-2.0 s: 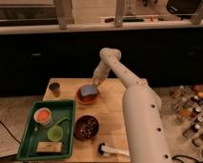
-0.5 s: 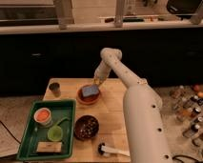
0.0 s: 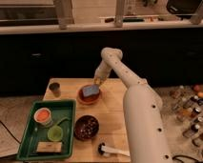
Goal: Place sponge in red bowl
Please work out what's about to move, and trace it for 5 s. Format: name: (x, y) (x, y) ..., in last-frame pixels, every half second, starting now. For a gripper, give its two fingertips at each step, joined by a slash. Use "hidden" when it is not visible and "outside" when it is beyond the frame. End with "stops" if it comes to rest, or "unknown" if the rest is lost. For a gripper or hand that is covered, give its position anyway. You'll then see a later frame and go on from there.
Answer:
robot gripper: (95, 85)/(97, 87) (95, 86)/(97, 88) (92, 84)/(100, 88) (86, 79)/(105, 88) stops

